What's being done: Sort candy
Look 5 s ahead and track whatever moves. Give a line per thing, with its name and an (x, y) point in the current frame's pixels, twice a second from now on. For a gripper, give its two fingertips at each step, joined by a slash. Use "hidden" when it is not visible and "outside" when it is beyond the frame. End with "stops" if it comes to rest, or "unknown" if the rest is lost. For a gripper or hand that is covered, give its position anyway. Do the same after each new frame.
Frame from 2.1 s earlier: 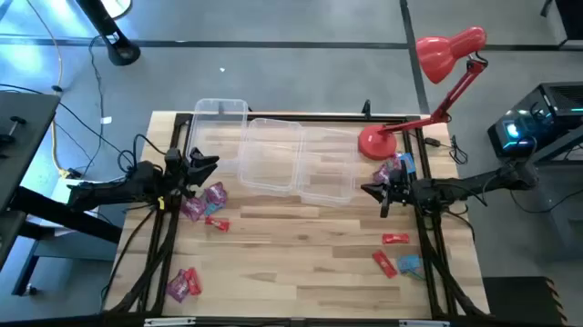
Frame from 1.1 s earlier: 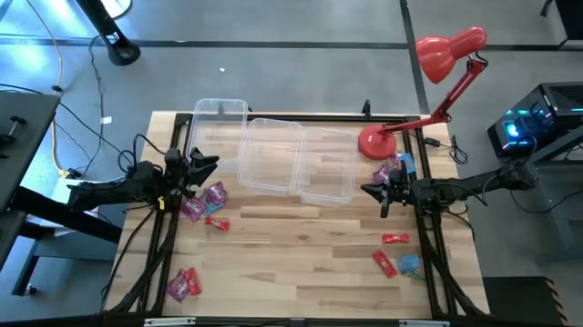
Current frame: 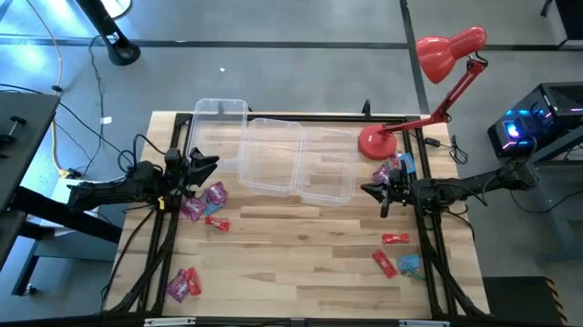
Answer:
robot's left gripper: (219, 159)/(217, 165) (209, 142)/(205, 144) (214, 128)/(209, 133) (260, 114)/(259, 121) (244, 146)/(233, 157) (223, 187)/(220, 194) (227, 185)/(227, 190) (235, 187)/(235, 192) (247, 187)/(247, 193) (246, 184)/(246, 191) (219, 141)/(221, 148)
robot's right gripper: (361, 187)/(361, 187) (361, 187)/(361, 187) (361, 185)/(361, 185) (398, 160)/(398, 160) (371, 165)/(371, 165) (350, 214)/(350, 214) (393, 254)/(393, 254) (391, 248)/(397, 238) (390, 243)/(397, 232) (391, 234)/(392, 232) (363, 192)/(364, 191)

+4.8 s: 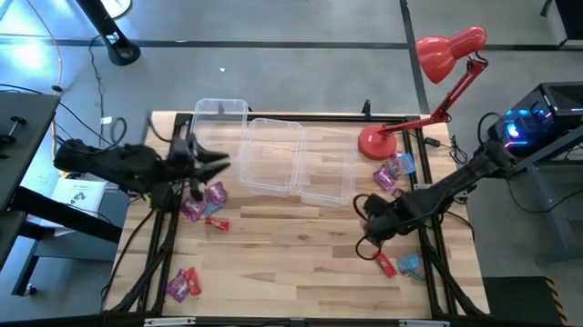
red wrapped candy: hidden (337, 172) (324, 163) stops
red wrapped candy: (384, 263) (384, 263) (384, 263) (384, 263) (384, 263) (385, 264) (379, 254) (345, 205) (332, 183) (332, 178) (332, 177)
robot's left gripper: (228, 154)/(230, 161) (220, 140)/(223, 147) (226, 144)/(229, 151) (226, 141)/(229, 148) (228, 144)/(230, 151) (228, 145)/(230, 151) (227, 143)/(230, 150) (222, 133)/(226, 140) (227, 147)/(230, 154) (224, 206)/(224, 217) (219, 221)/(218, 232)
robot's right gripper: (377, 216)/(378, 215) (332, 171)/(332, 170) (325, 165)/(334, 156) (351, 216)/(358, 203) (376, 264)/(387, 256) (375, 264)/(386, 257) (384, 253)/(387, 250) (347, 201)/(349, 200) (316, 165)/(323, 158) (311, 159)/(321, 148) (311, 159)/(321, 148)

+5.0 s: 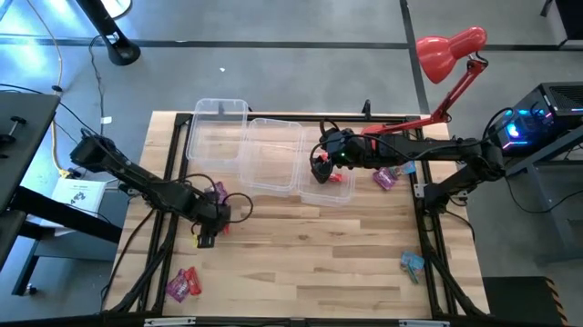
red wrapped candy: (217, 223) hidden (246, 221) (264, 224) (271, 225) stops
clear plastic container: (271, 156) (271, 156) (271, 156) (271, 156) (271, 156) (263, 159) (260, 167) (267, 153) (274, 141) stops
robot's left gripper: (219, 221)/(218, 232) (220, 220)/(219, 229) (254, 210)/(253, 216) (291, 190)/(290, 194) (283, 216)/(277, 229) (276, 220)/(269, 233) (277, 213)/(271, 227) (275, 181)/(269, 197) (272, 177)/(267, 193) (273, 213)/(270, 228) (276, 225)/(275, 237)
robot's right gripper: (311, 159)/(321, 148) (311, 159)/(321, 148) (328, 148)/(337, 137) (336, 145)/(346, 134) (337, 144)/(347, 134) (338, 144)/(348, 134) (338, 144)/(348, 134) (338, 143)/(349, 132) (338, 143)/(349, 133) (338, 148)/(348, 139) (337, 148)/(348, 138)

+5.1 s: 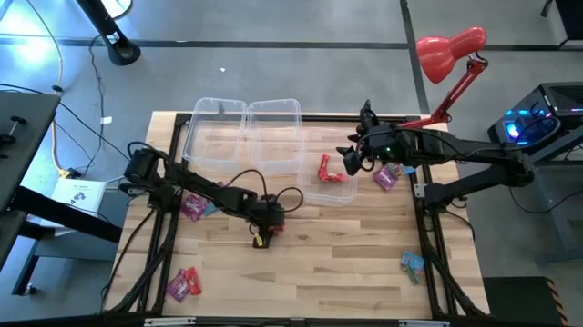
red wrapped candy: (271, 227) (301, 184) (326, 162) (338, 183) stops
red wrapped candy: (192, 281) (192, 281) (192, 281) (192, 281) (192, 281) (192, 281) (211, 266) (229, 251) (244, 239) stops
purple candy packet: (179, 285) (179, 285) (179, 285) (179, 285) (179, 285) (179, 285) (198, 265) (217, 245) (233, 229) (234, 227) (236, 225)
robot's left gripper: (276, 224)/(275, 235) (300, 190)/(300, 194) (328, 157)/(328, 166) (294, 164)/(295, 180) (220, 238)/(227, 249) (178, 285)/(191, 293) (183, 283)/(198, 289) (214, 258)/(227, 263) (245, 225)/(256, 232) (246, 226)/(252, 238) (248, 231)/(256, 242)
robot's right gripper: (337, 148)/(348, 138) (337, 148)/(348, 138) (337, 146)/(348, 136) (349, 132)/(360, 121) stops

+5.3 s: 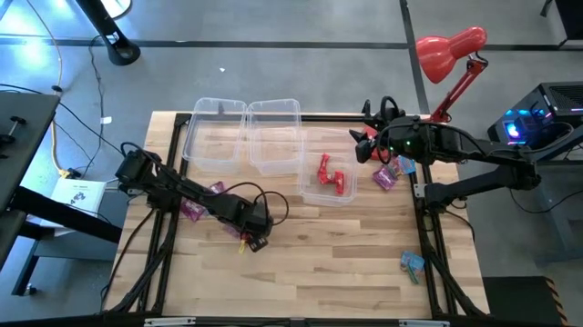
red wrapped candy: (246, 233) hidden (303, 167) (308, 171) (315, 177) (322, 183) stops
robot's left gripper: (251, 224)/(257, 235) (257, 221)/(257, 222) (288, 180)/(288, 180) (323, 170)/(324, 171) (325, 157)/(328, 167) (283, 139)/(286, 153) (244, 197)/(249, 207) (222, 218)/(231, 227) (229, 221)/(238, 229) (248, 204)/(249, 205) (266, 136)/(270, 141)

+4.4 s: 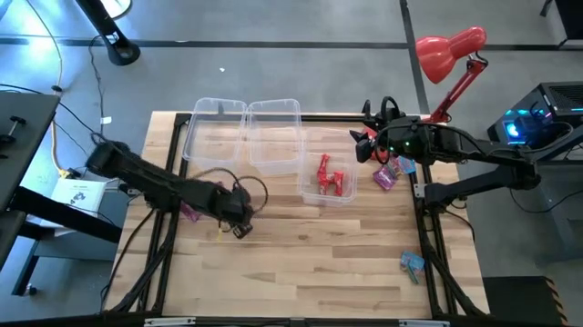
purple candy packet: (215, 193) (215, 193) (215, 193) (215, 193) hidden (223, 191) (242, 190) (266, 144) (273, 156) stops
robot's left gripper: (240, 214)/(241, 215) (267, 142)/(269, 145) (257, 145)/(263, 155) (215, 182)/(225, 186) (213, 192)/(224, 193) (217, 193)/(223, 194) (245, 194)/(245, 194) (268, 147)/(270, 149) (257, 174)/(262, 181) (192, 210)/(202, 217) (194, 209)/(204, 216)

